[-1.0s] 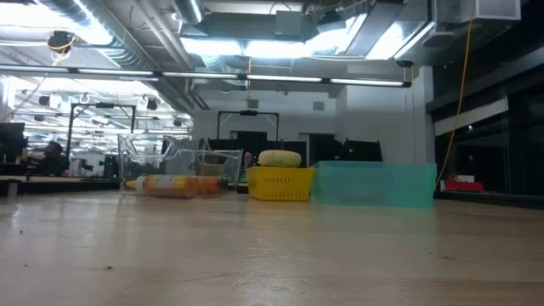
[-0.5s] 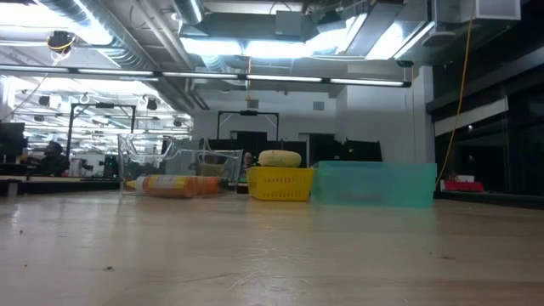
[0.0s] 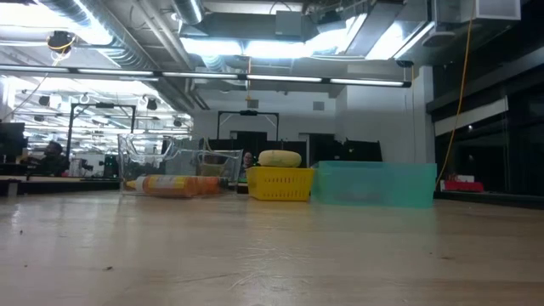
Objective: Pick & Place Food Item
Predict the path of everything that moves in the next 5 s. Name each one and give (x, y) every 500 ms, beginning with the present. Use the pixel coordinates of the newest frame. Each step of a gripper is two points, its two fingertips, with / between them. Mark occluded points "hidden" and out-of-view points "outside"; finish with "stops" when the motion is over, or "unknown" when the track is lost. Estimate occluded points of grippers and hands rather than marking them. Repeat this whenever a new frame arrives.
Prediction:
robot's left gripper: outside outside outside (71, 45)/(85, 37) (87, 53)/(100, 46) (116, 103)/(126, 94) (123, 122)/(134, 114) (135, 122)/(144, 113) (135, 122)/(144, 113) (145, 107)/(151, 97) (146, 83)/(139, 65)
robot's right gripper: outside outside outside outside/(424, 1) outside/(423, 3) outside/(424, 3) outside/(420, 30) (446, 89)/(429, 115) (450, 80)/(430, 107) (451, 79)/(431, 106) (474, 25)/(444, 58)

